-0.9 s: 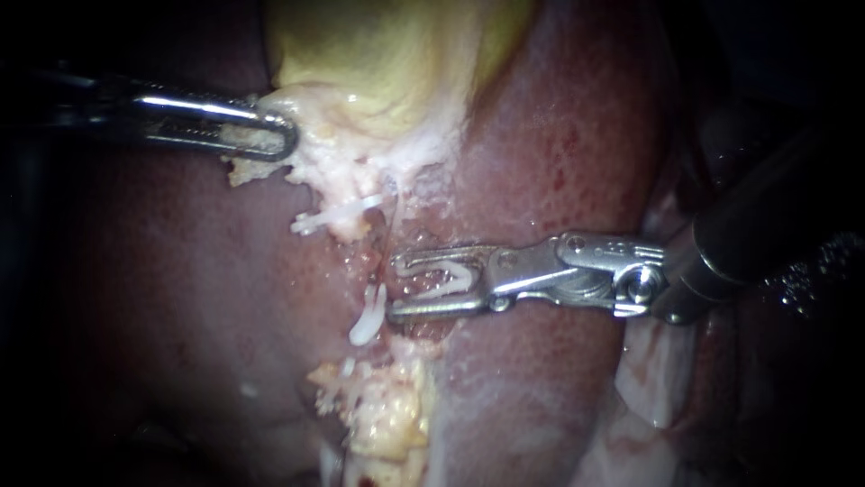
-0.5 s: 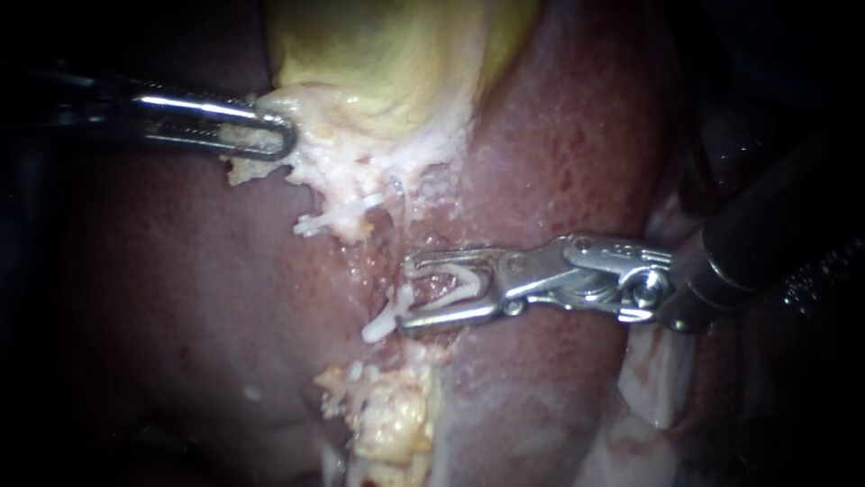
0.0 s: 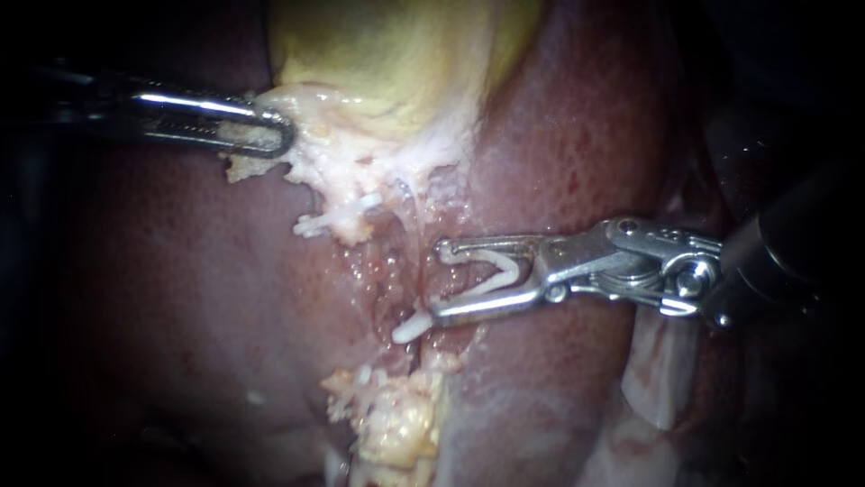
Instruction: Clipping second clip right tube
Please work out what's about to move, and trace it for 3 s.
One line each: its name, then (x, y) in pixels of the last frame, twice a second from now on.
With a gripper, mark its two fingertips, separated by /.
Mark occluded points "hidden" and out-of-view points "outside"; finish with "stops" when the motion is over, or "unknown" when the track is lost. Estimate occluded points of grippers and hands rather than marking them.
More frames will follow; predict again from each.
white polymer clip: (482, 275) (461, 280) (420, 311) (418, 325) (415, 340) (411, 342) (408, 344)
white polymer clip: (418, 322) (414, 325) (400, 337) (399, 338) (397, 338) (397, 343) (396, 348)
right gripper: (437, 246)/(431, 315) (426, 254)/(409, 318) (381, 288)/(376, 348) (373, 301)/(370, 362) (365, 314)/(364, 376) (361, 325)/(360, 368) (356, 336)/(356, 360)

